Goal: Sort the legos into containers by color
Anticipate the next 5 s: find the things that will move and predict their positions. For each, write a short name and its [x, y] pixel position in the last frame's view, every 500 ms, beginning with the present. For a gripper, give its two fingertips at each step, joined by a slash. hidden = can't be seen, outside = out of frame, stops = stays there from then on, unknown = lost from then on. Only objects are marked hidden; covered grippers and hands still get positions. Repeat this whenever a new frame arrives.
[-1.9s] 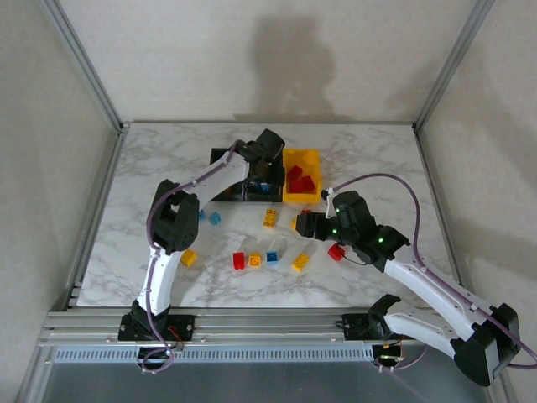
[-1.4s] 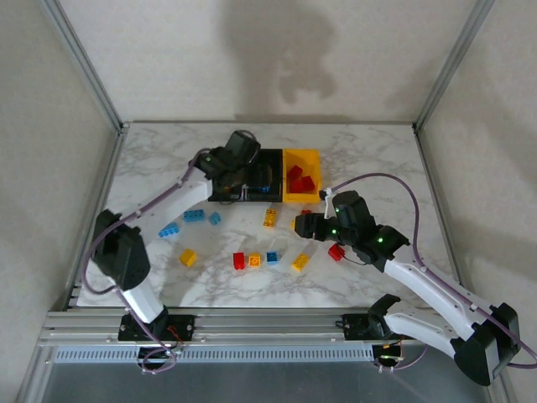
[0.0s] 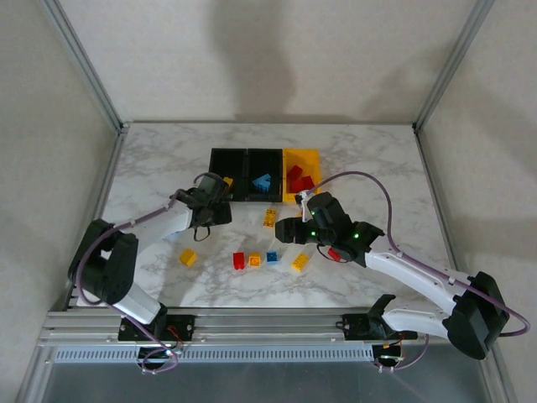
robot's left gripper: [204, 217]/[224, 214] [212, 216]/[224, 215] [215, 215]/[223, 215] [216, 217]/[222, 216] [222, 206]/[227, 206] [235, 183]/[241, 182] [256, 164]/[262, 164] [260, 169]/[269, 169] [257, 168]/[270, 167] [228, 186]/[245, 184] [208, 223]/[226, 220]
robot's right gripper: [276, 228]/[292, 226] [277, 228]/[292, 226] [278, 227]/[293, 225] [278, 227]/[294, 225] [279, 226]/[295, 225] [281, 226]/[297, 224] [284, 225]/[300, 223] [288, 225]/[304, 224] [288, 225]/[304, 224] [282, 223]/[299, 222] [269, 234]/[287, 231]

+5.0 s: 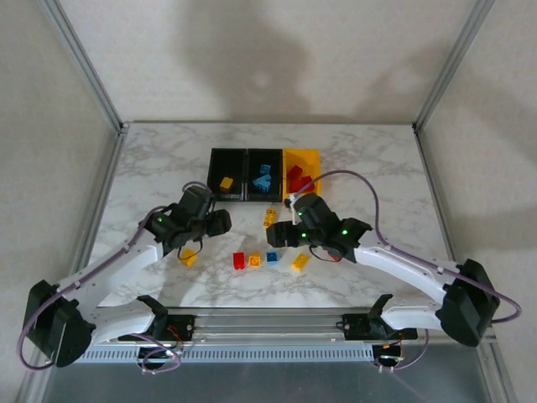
red brick: [238, 260] [238, 260] [238, 261] [251, 241] [263, 221] [276, 201] [298, 176] [306, 164] stops
robot's left gripper: [208, 224]/[225, 220] [190, 240]/[207, 232] [184, 251]/[198, 240] [182, 252]/[196, 240] [189, 251]/[202, 239] [218, 237]/[232, 229] [244, 219]/[259, 212] [244, 219]/[259, 211] [244, 219]/[258, 212] [243, 219]/[257, 212] [237, 219]/[254, 213]
robot's right gripper: [269, 234]/[286, 232] [244, 249]/[261, 245] [229, 257]/[246, 252] [228, 261]/[240, 257] [231, 252]/[239, 249] [270, 195]/[279, 195] [301, 163]/[310, 165] [301, 155]/[311, 157] [301, 156]/[311, 157] [298, 156]/[312, 158] [300, 150]/[318, 153]

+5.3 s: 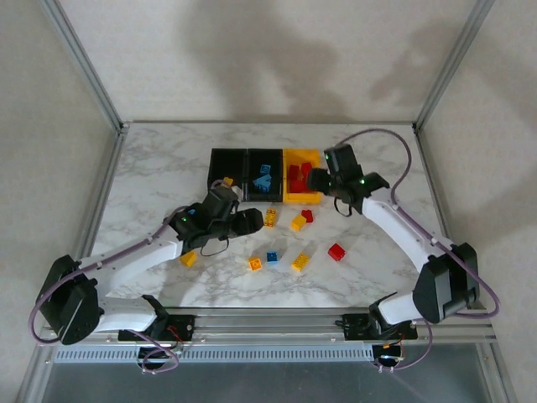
red square brick: [336, 252] [336, 252] [336, 252] [336, 249] hidden [299, 166] [296, 168] stops
robot's left gripper: [243, 224]/[260, 220] [260, 238]/[278, 238] [259, 239]/[277, 240] [261, 236]/[278, 235] [255, 219]/[271, 214] [250, 203]/[266, 196] [249, 204]/[264, 197] [245, 207]/[261, 200] [219, 211]/[235, 203] [191, 210]/[211, 203] [179, 210]/[203, 204]
robot's right gripper: [313, 180]/[333, 183] [328, 232]/[351, 242] [330, 247]/[347, 256] [326, 228]/[338, 233] [305, 185]/[317, 189] [297, 160]/[309, 164] [293, 161]/[305, 166] [291, 157]/[306, 162] [288, 163]/[304, 166] [269, 218]/[285, 215] [256, 235]/[270, 228]

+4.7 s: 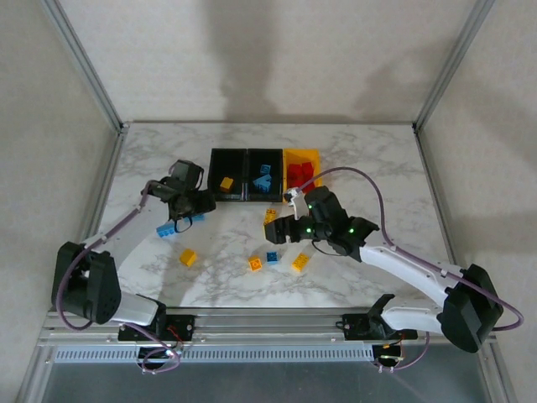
long blue brick: [194, 216] [194, 216] [193, 216] [193, 217] hidden hidden [263, 168] [263, 171] [266, 174] stops
robot's left gripper: [186, 210]/[208, 203] [180, 213]/[204, 208] [181, 216]/[204, 212] [186, 216]/[202, 213] [201, 178]/[218, 175] [250, 162]/[266, 160] [262, 161]/[277, 159] [260, 163]/[278, 160] [260, 162]/[280, 159] [250, 154]/[272, 151] [208, 203]/[230, 199]
robot's right gripper: [264, 230]/[279, 225] [254, 237]/[268, 230] [255, 236]/[269, 229] [256, 234]/[271, 228] [274, 218]/[291, 215] [290, 221]/[308, 221] [293, 223]/[311, 224] [295, 223]/[313, 224] [295, 224]/[313, 224] [292, 217]/[311, 217] [281, 223]/[300, 220]

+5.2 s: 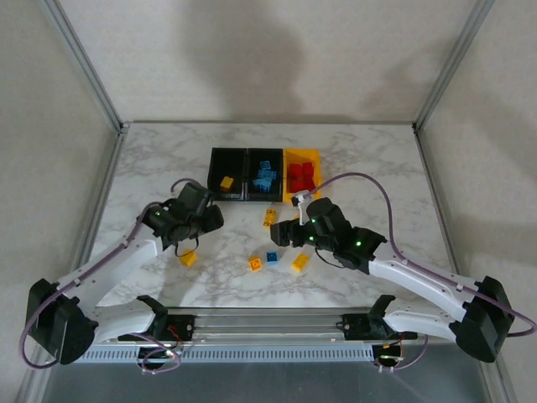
yellow brick: [188, 257] [188, 257] [189, 254] [190, 251] [205, 215] [221, 181] [228, 170] [232, 172] [236, 172] hidden [237, 172]
robot's left gripper: [195, 225]/[216, 217] [178, 258]/[198, 242] [178, 259]/[195, 245] [182, 257]/[193, 249] [198, 217]/[208, 209] [214, 173]/[225, 166] [222, 168]/[233, 163] [222, 168]/[235, 162] [221, 164]/[236, 156] [228, 176]/[244, 169] [218, 207]/[235, 202]
robot's right gripper: [272, 228]/[289, 223] [255, 242]/[271, 234] [256, 240]/[272, 231] [259, 239]/[275, 230] [260, 238]/[276, 229] [263, 236]/[280, 228] [267, 237]/[284, 229] [269, 235]/[287, 228] [272, 233]/[290, 226] [273, 232]/[291, 226] [271, 238]/[290, 235]

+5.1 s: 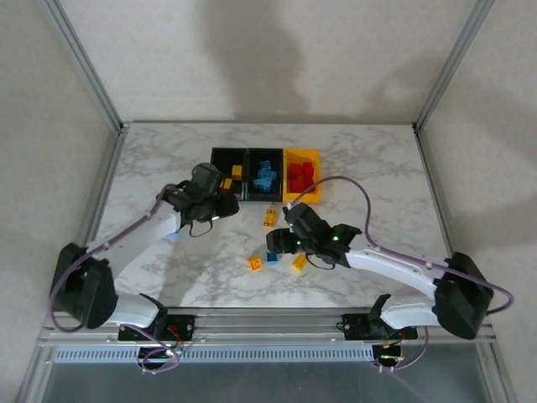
blue square brick: [272, 257] [272, 257] [270, 249] [268, 231] [265, 183] [263, 167] [262, 168] [257, 172] stops
robot's left gripper: [215, 211]/[233, 206] [203, 234]/[221, 226] [203, 234]/[221, 226] [205, 232]/[222, 223] [207, 225]/[223, 215] [208, 226]/[224, 216] [208, 226]/[224, 216] [207, 225]/[223, 215] [187, 222]/[206, 209] [164, 223]/[189, 210] [156, 229]/[183, 220]
robot's right gripper: [270, 240]/[289, 238] [262, 251]/[281, 249] [267, 254]/[278, 253] [262, 230]/[270, 229] [265, 173]/[273, 174] [259, 161]/[268, 162] [257, 164]/[267, 165] [254, 163]/[268, 165] [255, 151]/[271, 152] [259, 205]/[277, 202] [269, 219]/[286, 217]

